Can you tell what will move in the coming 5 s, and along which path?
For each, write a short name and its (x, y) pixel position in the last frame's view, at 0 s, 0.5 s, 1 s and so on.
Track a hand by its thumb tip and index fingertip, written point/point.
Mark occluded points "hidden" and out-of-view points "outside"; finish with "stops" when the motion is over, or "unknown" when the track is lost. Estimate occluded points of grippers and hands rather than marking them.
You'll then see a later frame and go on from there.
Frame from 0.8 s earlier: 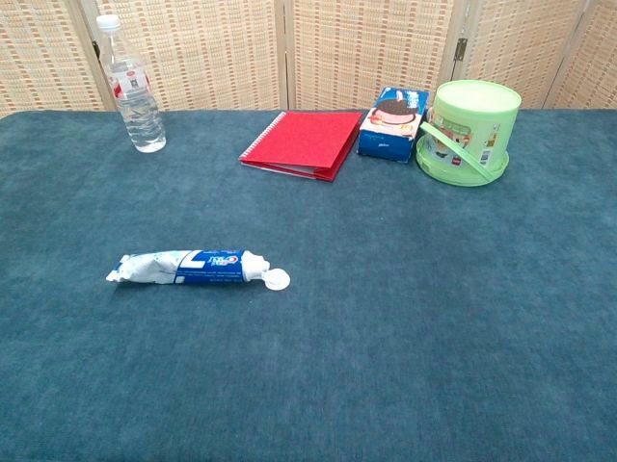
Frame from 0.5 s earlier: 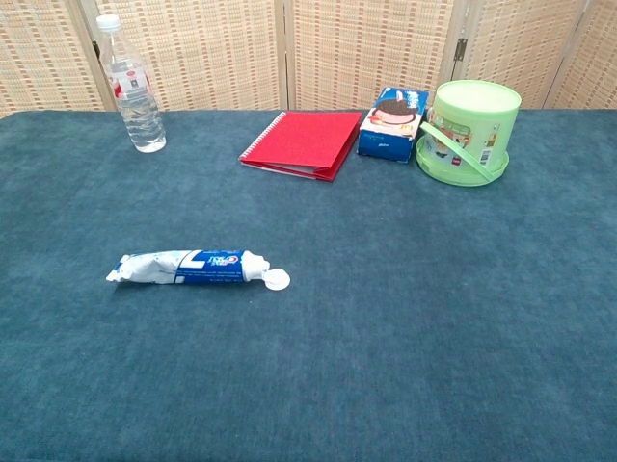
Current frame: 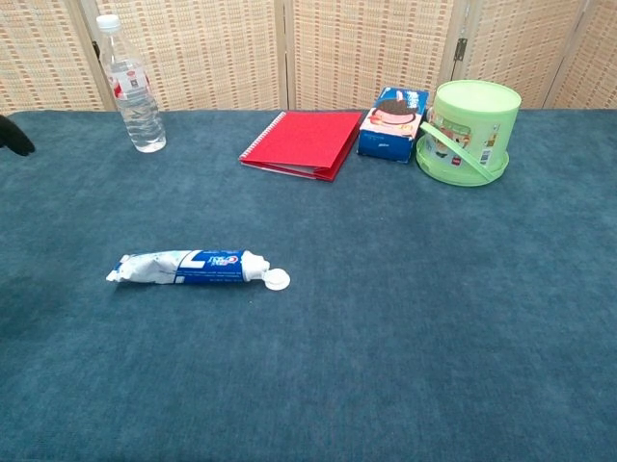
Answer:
blue and white toothpaste tube: (195, 268) (195, 268) (195, 268) (195, 268) (195, 264) (198, 238) (223, 187) (262, 138) (280, 112) (282, 121) (270, 146)
left robot hand: (0, 204)/(33, 151) (134, 244)/(172, 200) (153, 266)/(182, 232) (170, 280)/(190, 252) (180, 276)/(192, 250) (184, 252)/(193, 224) (200, 206)/(212, 170) (230, 164)/(245, 117) (243, 143)/(261, 88) (245, 155)/(265, 99) (239, 176)/(259, 123)
right robot hand: outside outside outside outside outside outside outside outside (461, 123)/(525, 0) (418, 113)/(472, 0) (398, 113)/(447, 0)

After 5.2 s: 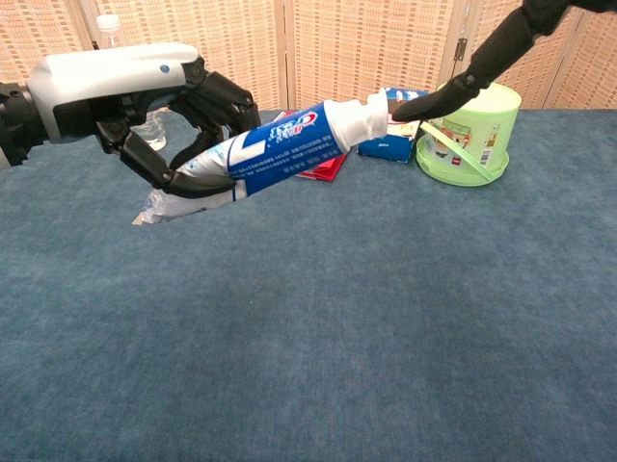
blue and white toothpaste tube: (262, 156) (247, 142) (247, 130) (263, 110) (271, 94) (267, 92) (263, 93) (259, 95) (241, 119) (204, 202) (198, 244)
left robot hand: (235, 183)/(255, 133) (221, 170)/(238, 120) (222, 161)/(237, 108) (236, 143)/(248, 88) (246, 128)/(256, 73) (243, 124)/(254, 72) (239, 124)/(251, 71) (235, 122)/(248, 72) (221, 143)/(235, 96) (193, 214)/(205, 183) (175, 242)/(195, 205)
right robot hand: (393, 116)/(443, 0) (406, 42)/(450, 0) (421, 0)/(447, 0) (403, 0)/(378, 0) (371, 0)/(337, 0) (323, 0)/(308, 0) (281, 0)/(284, 0) (280, 3)/(284, 0) (362, 0)/(352, 0) outside outside

